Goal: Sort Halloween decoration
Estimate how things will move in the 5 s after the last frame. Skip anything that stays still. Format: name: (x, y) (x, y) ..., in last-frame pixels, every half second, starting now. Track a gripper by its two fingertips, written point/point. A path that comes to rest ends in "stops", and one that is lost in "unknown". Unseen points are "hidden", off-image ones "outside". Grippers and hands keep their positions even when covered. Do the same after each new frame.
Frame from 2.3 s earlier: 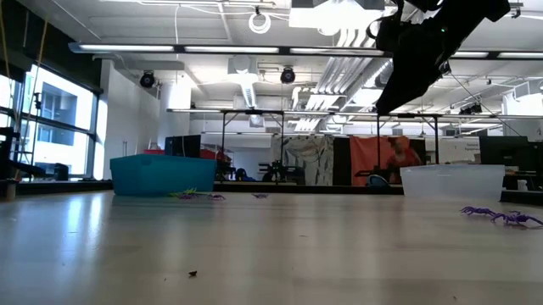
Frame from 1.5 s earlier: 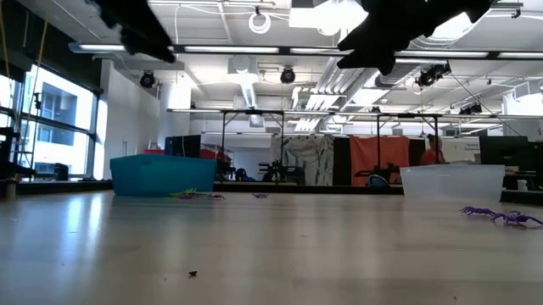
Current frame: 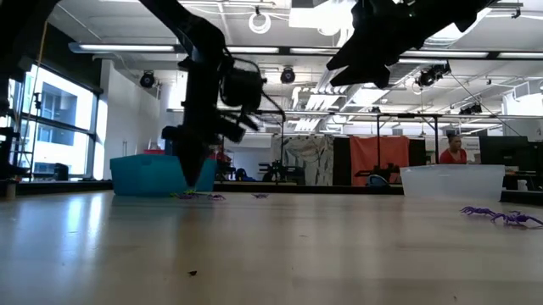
robot's left gripper: (192, 184)/(192, 184) (197, 188)/(197, 188) (191, 195)/(191, 195) (205, 198)/(205, 198) (202, 176)/(202, 176) (184, 178)/(181, 178) (202, 181)/(199, 183) (210, 175)/(210, 175) (201, 153)/(201, 153) (175, 171)/(171, 171) (171, 178)/(164, 180)

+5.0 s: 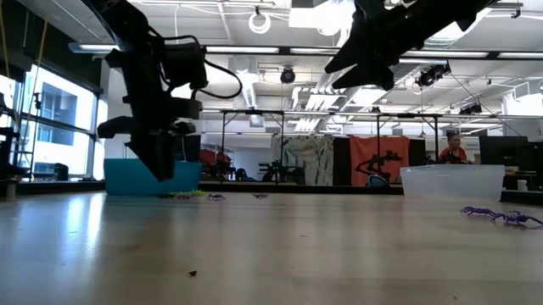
black toy spider: (166, 196) (166, 196) (165, 196) (172, 142) (210, 31) hidden hidden hidden hidden hidden hidden
robot's left gripper: (171, 178)/(164, 180) (174, 190)/(164, 194) (163, 203)/(159, 204) (168, 159)/(168, 159) (215, 0)/(215, 0) outside outside outside outside (181, 27)/(180, 2) (252, 29)/(256, 13)
robot's right gripper: (326, 72)/(333, 87) (326, 73)/(333, 87) (326, 73)/(333, 88) (327, 74)/(334, 88) (313, 31)/(315, 51) (310, 16)/(311, 36) (315, 34)/(316, 52) (317, 41)/(319, 58) (321, 49)/(322, 66) (314, 21)/(314, 43) (314, 8)/(312, 33)

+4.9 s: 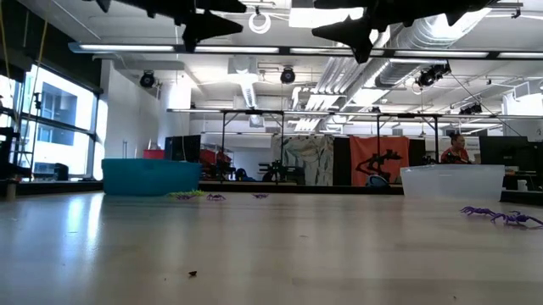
purple toy spider: (478, 211) (478, 211) (478, 211) (478, 211) (478, 211) (477, 210) (476, 208) (429, 134) (351, 10) (351, 47) (431, 163)
robot's left gripper: (244, 27)/(247, 11) (258, 26)/(262, 9) (256, 34)/(261, 18) (256, 33)/(261, 18) (256, 33)/(261, 18) (256, 34)/(261, 19) (256, 38)/(260, 23) (251, 28)/(254, 13) (249, 23)/(252, 7) stops
robot's right gripper: (314, 7)/(312, 32) (323, 10)/(320, 39) outside (539, 148)/outside (474, 191)/(511, 204) (463, 199)/(495, 201) (475, 220)/(494, 219) (449, 182)/(449, 182) (351, 11)/(351, 11) (349, 51)/(349, 51) (430, 160)/(430, 160)

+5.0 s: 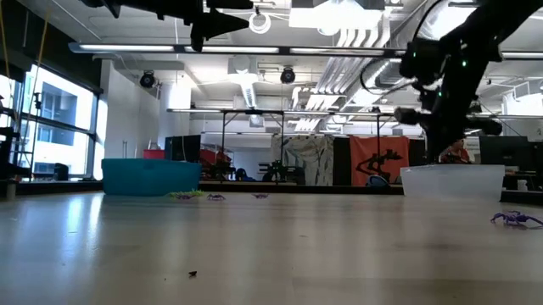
purple toy spider: (216, 197) (216, 197) (216, 197) (216, 197) (216, 197) (216, 197) (216, 197) (217, 197) (217, 197) (237, 143) (270, 56)
robot's left gripper: (249, 23)/(253, 7) (249, 23)/(253, 7) (249, 23)/(252, 9) (249, 25)/(252, 11) (237, 56)/(242, 46) (228, 147)/(229, 144) (220, 167)/(212, 167) (229, 176)/(217, 178) (223, 200)/(216, 203) (228, 169)/(228, 169) (275, 43)/(275, 43)
robot's right gripper: (430, 160)/(430, 160) (442, 185)/(447, 186) (411, 146)/(429, 149) (345, 12)/(346, 30) (331, 12)/(333, 27) (331, 17)/(333, 32) (332, 22)/(334, 37) (332, 24)/(335, 41) (333, 30)/(337, 46) (333, 26)/(336, 43) outside/(325, 13)

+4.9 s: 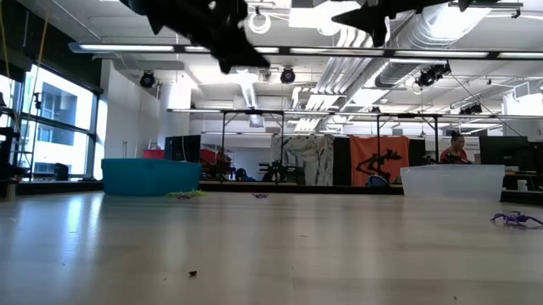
purple toy spider: (264, 71) (284, 19) (288, 9) (288, 7) (293, 14) (302, 25) hidden hidden hidden hidden hidden
robot's left gripper: (269, 64)/(269, 64) (287, 1)/(287, 1) outside outside outside (234, 49)/(237, 41) (217, 72)/(221, 59) (222, 46)/(225, 31) (223, 41)/(225, 26) stops
robot's right gripper: outside/(330, 19) (299, 7)/(302, 21) outside/(292, 13) (287, 2)/(289, 14) (288, 8)/(288, 9) (337, 71)/(337, 71) (450, 147)/(450, 147) (447, 182)/(448, 182) (434, 173)/(451, 174) (376, 53)/(383, 68) (369, 20)/(372, 39)

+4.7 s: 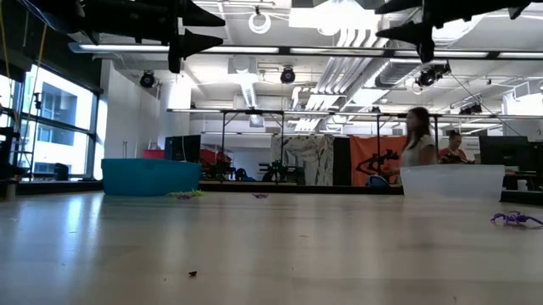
purple toy spider: (516, 219) (516, 219) (516, 219) (517, 219) (518, 219) (507, 216) (436, 111) (372, 54) (333, 35) (300, 24) (266, 12)
robot's left gripper: (224, 40)/(225, 25) (224, 41)/(225, 25) (224, 41)/(225, 25) (224, 41)/(225, 25) (223, 47)/(225, 31) (223, 47)/(225, 31) (223, 47)/(225, 31) (224, 40)/(225, 24) (235, 14)/outside (272, 23)/(277, 11) (271, 23)/(277, 10)
robot's right gripper: (374, 16)/(376, 35) (368, 23)/(370, 47) (477, 142)/(504, 161) (501, 195)/(533, 202) (508, 216)/(527, 217) (498, 216)/(501, 216) (429, 114)/(429, 114) (375, 57)/(375, 57) (297, 21)/(297, 21) (270, 10)/(270, 10) (271, 10)/(271, 10)

